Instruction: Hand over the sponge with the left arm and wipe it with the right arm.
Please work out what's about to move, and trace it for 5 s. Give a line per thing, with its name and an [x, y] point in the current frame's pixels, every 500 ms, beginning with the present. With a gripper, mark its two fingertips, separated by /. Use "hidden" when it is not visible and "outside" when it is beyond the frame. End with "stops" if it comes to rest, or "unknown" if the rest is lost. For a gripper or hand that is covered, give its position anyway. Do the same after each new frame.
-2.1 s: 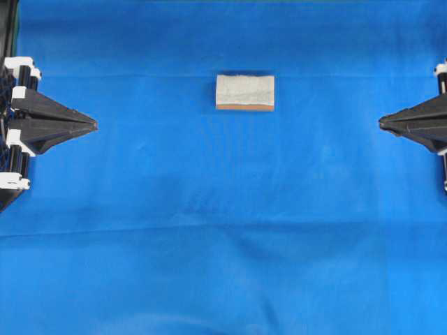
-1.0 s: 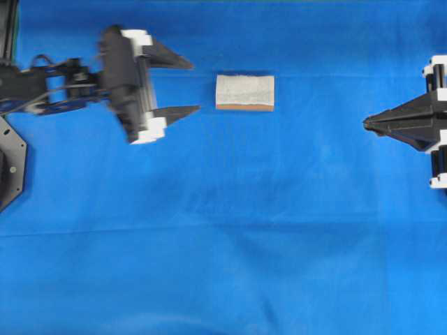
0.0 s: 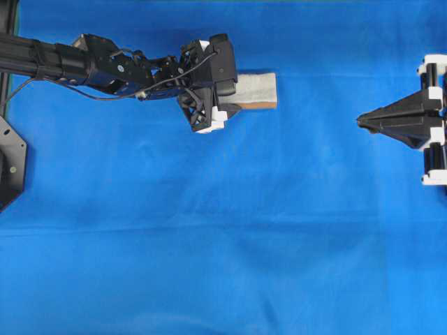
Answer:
white and orange sponge: [248, 91] [245, 102] [243, 120] [241, 149] [241, 154] [241, 154] [241, 154] [239, 155] [239, 154] [241, 151] [246, 161]
robot's left gripper: [231, 71]/[238, 113] [226, 85]/[229, 104] [233, 120]/[233, 142] [226, 142]/[226, 164] [225, 142]/[225, 164] [226, 142]/[225, 164] [226, 144]/[226, 163] [227, 150]/[226, 168] [220, 128]/[219, 178] [180, 120]/[178, 173] [179, 121]/[177, 174]
robot's right gripper: [364, 130]/[363, 114] [363, 131]/[362, 115] [360, 129]/[359, 113] [345, 130]/[344, 115] [302, 156]/[301, 117] [258, 173]/[259, 122] [239, 178]/[240, 131] [240, 167]/[241, 143] [250, 162]/[250, 142] [255, 161]/[255, 141] [256, 168]/[256, 150]

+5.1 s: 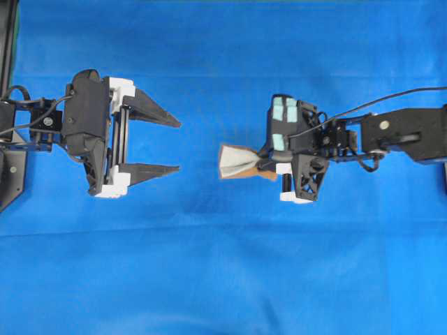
white and orange sponge: [247, 163] [249, 133] [249, 115] [247, 147] [246, 180] [246, 146] [247, 115] [237, 193] [240, 186] [243, 154] [241, 153]
robot's right gripper: [257, 171]/[257, 153] [257, 168]/[258, 151] [261, 112]/[265, 96] [255, 175]/[256, 158] [256, 196]/[256, 179] [259, 131]/[262, 115] [258, 124]/[262, 108] [251, 211]/[251, 193] [254, 191]/[254, 174] [256, 155]/[257, 139] [253, 160]/[257, 131]

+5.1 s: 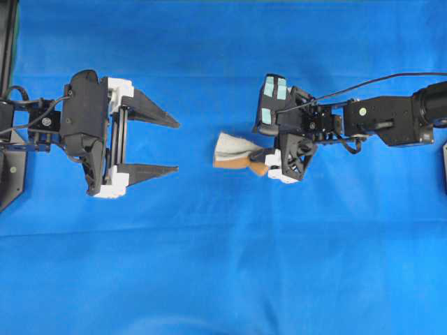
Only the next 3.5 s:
robot's left gripper: [178, 121]/[176, 173] [178, 121]/[176, 174] [178, 121]/[176, 174] [178, 121]/[176, 174] [166, 117]/[164, 170] [104, 106]/[99, 162] [61, 111]/[55, 166] [65, 120]/[59, 171]
robot's right gripper: [252, 162]/[258, 123] [248, 166]/[253, 124] [259, 163]/[262, 113] [263, 164]/[265, 114] [278, 159]/[280, 107] [357, 146]/[358, 89] [400, 155]/[399, 102] [397, 157]/[397, 107]

